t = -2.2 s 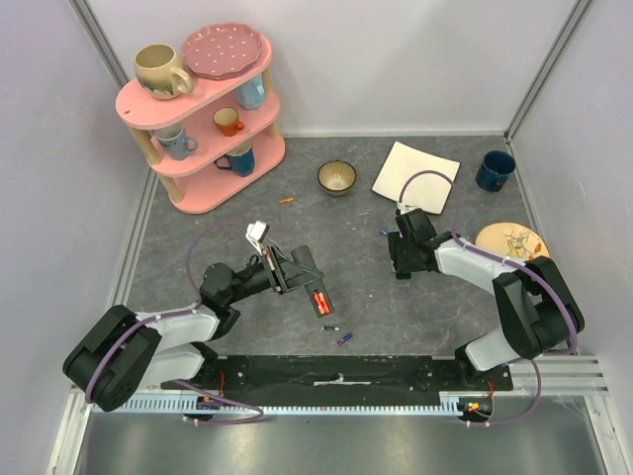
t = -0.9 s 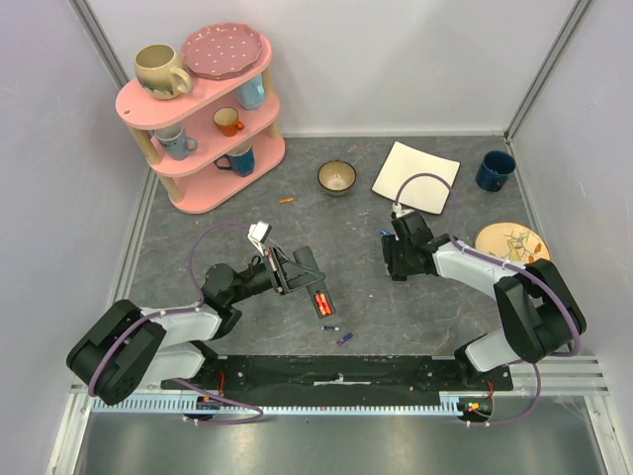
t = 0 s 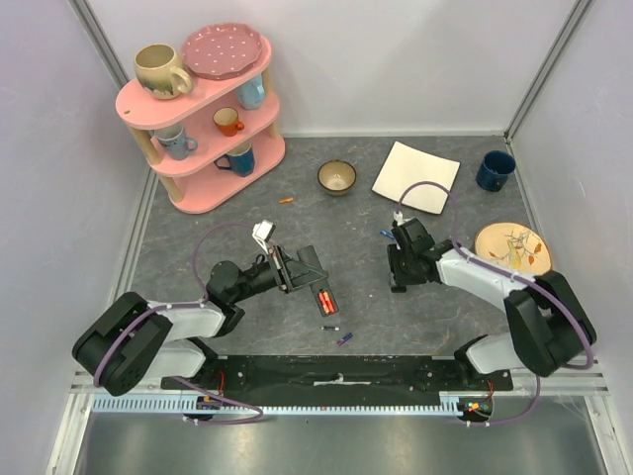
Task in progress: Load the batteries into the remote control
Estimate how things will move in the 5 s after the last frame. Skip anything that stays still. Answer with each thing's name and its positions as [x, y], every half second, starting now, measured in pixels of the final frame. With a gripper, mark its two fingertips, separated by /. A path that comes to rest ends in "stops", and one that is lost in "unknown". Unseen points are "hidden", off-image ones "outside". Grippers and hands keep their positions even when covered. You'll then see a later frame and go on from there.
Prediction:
black remote control: [318, 281] [325, 276] [332, 271] stops
black battery cover: [398, 282] [394, 271] [390, 262] [372, 270] [362, 280] [351, 289] [347, 291] [346, 292] stops
robot's left gripper: [327, 273]/[327, 272] [334, 263]/[334, 262] [341, 263]/[342, 262] stops
robot's right gripper: [393, 282]/[404, 280] [396, 267]/[408, 265] [386, 265]/[398, 260] [370, 271]/[382, 265] [357, 284]/[368, 277] [349, 291]/[361, 284] [346, 293]/[357, 286] [344, 293]/[355, 287] stops

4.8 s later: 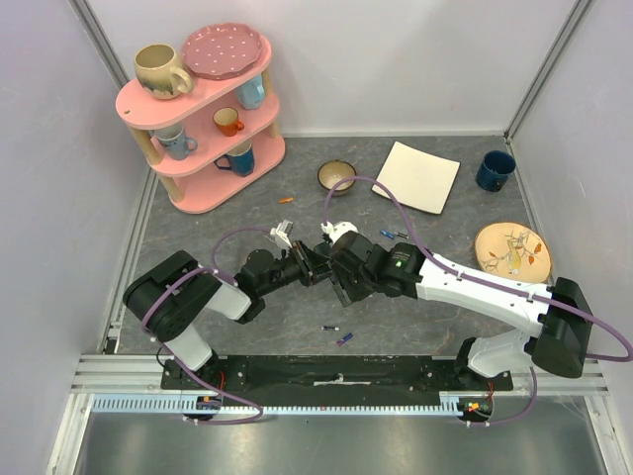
black remote control: [334, 274] [335, 275] [336, 275] [324, 262] [302, 240] [288, 250] [282, 263] stops
black battery cover: [342, 294] [340, 297] [335, 304] [322, 310] [321, 309] [321, 309] [321, 309] [322, 309] [322, 309] [323, 309] [336, 306]
robot's left gripper: [343, 265]/[344, 263] [344, 267]/[344, 265] [343, 270]/[343, 268] [343, 259]/[344, 258] [307, 231]/[307, 230] [291, 246]/[291, 245] [288, 254]/[288, 254] stops
robot's right gripper: [344, 293]/[352, 288] [346, 291]/[349, 289] [354, 289]/[354, 289] [361, 281]/[362, 281] [368, 288]/[373, 285] [334, 305]/[343, 301] [312, 306]/[324, 300] [313, 310]/[328, 302] [314, 309]/[329, 302] [316, 309]/[331, 302] [331, 310]/[338, 307]

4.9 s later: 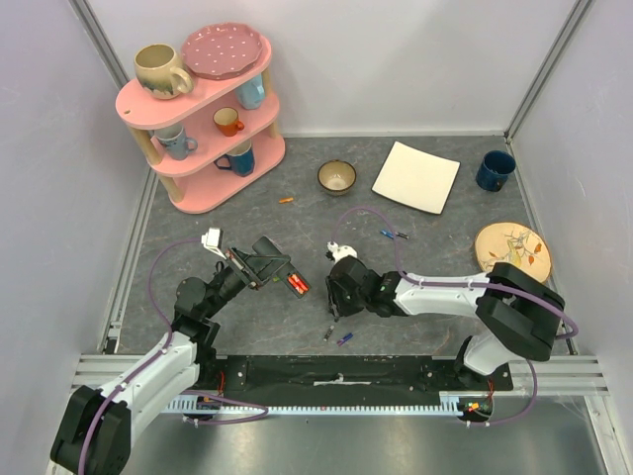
black remote control: [281, 267] [281, 267] [282, 267] [283, 268] [283, 268] [284, 267] [284, 267] [284, 267] [285, 267] [293, 266] [312, 258]
black battery cover: [334, 308] [351, 296] [366, 284] [363, 287] [363, 289] [363, 289] [363, 289] [363, 289] [364, 289] [367, 284] [371, 277]
robot's left gripper: [288, 256]/[288, 256] [288, 256]/[288, 256] [289, 257]/[289, 256] [290, 257]/[290, 257] [290, 257]/[290, 257] [290, 257]/[290, 257] [290, 257]/[290, 256] [291, 257]/[290, 256] [290, 256]/[290, 256] [298, 259]/[298, 258] [320, 248]/[321, 247]
robot's right gripper: [330, 309]/[338, 306] [346, 304]/[346, 304] [363, 286]/[363, 286] [358, 291]/[363, 289] [362, 291]/[375, 288] [358, 286]/[376, 280] [358, 292]/[377, 285] [357, 291]/[373, 285] [358, 290]/[369, 285] [366, 290]/[377, 285] [370, 272]/[382, 267]

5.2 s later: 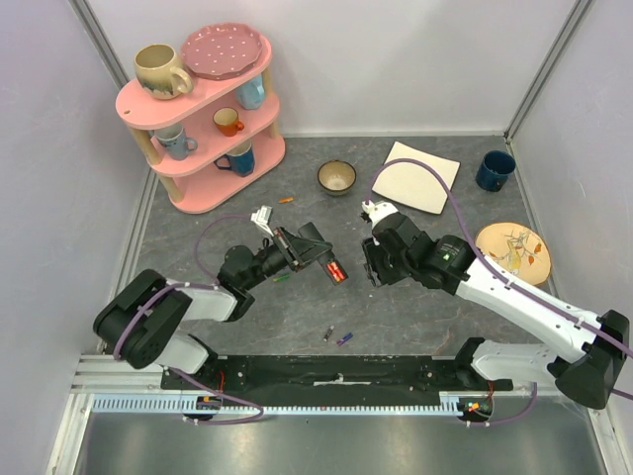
black remote control: [322, 253] [338, 257] [343, 258] [345, 259] [346, 260] [347, 261] [347, 262] [347, 263] [347, 264] stops
black battery cover: [373, 274] [372, 275] [366, 277] [360, 277] [355, 278] [355, 279] [356, 280] [356, 282] [356, 283] stops
robot's left gripper: [331, 245]/[331, 244] [345, 249]/[346, 247] [350, 251]/[351, 249] [353, 252]/[354, 251] [354, 253]/[355, 251] [354, 253]/[355, 251] [354, 253]/[355, 252] [354, 255]/[355, 253] [354, 256]/[355, 255] [355, 258]/[356, 256] [357, 261]/[358, 259]
robot's right gripper: [370, 274]/[382, 268] [370, 274]/[381, 268] [363, 278]/[374, 271] [358, 277]/[369, 271] [355, 278]/[366, 272] [354, 279]/[365, 273] [353, 280]/[364, 275] [353, 282]/[363, 277] [353, 283]/[363, 278] stops

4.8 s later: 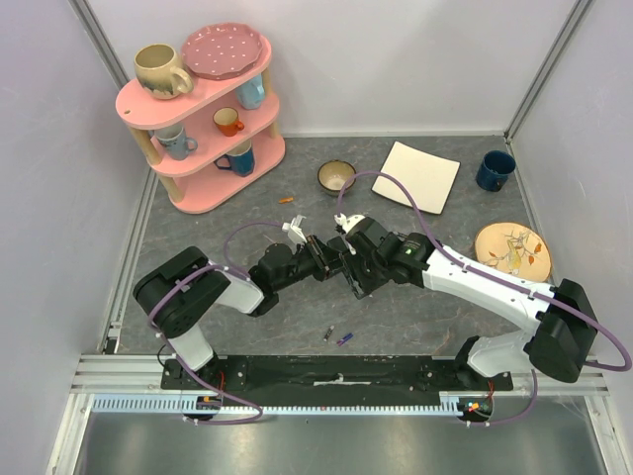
black remote control: [349, 267] [349, 268] [350, 268] [351, 269] [351, 268] [352, 268] [353, 268] [354, 267] [363, 267] [332, 248] [306, 240]
black battery cover: [358, 287] [359, 288] [360, 287] [362, 288] [362, 287] [363, 287] [364, 286] [365, 286] [376, 289] hidden hidden
robot's left gripper: [357, 260]/[358, 258] [357, 261]/[358, 259] [357, 261]/[358, 259] [358, 262]/[359, 260] [358, 262]/[360, 260] [358, 260]/[360, 259] [360, 260]/[361, 259] [362, 260]/[363, 259] [372, 261]/[373, 260] [338, 244]/[341, 244] [304, 240]/[308, 240]
robot's right gripper: [355, 287]/[365, 281] [355, 287]/[365, 281] [356, 286]/[366, 280] [357, 286]/[367, 280] [357, 285]/[367, 279] [357, 283]/[367, 278] [358, 282]/[369, 277] [360, 284]/[370, 278] [359, 281]/[375, 270] [380, 253]/[403, 240] [383, 264]/[407, 254]

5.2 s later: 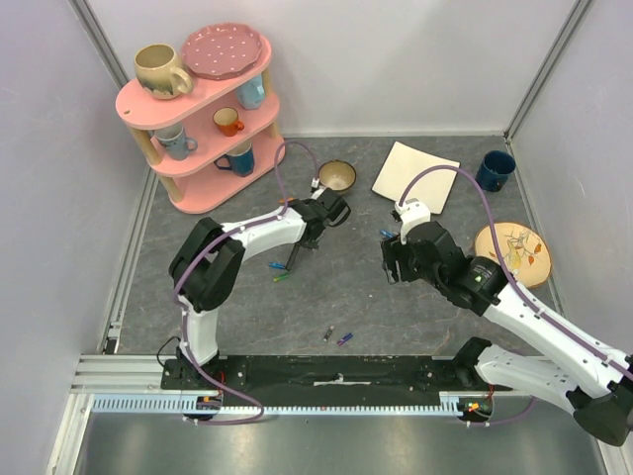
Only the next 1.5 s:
robot's left gripper: [296, 240]/[299, 242] [300, 242]/[309, 248] [300, 238]/[329, 251] [275, 248]/[309, 252]
robot's right gripper: [384, 263]/[407, 253] [384, 263]/[407, 254] [393, 262]/[419, 253] [397, 259]/[424, 252]

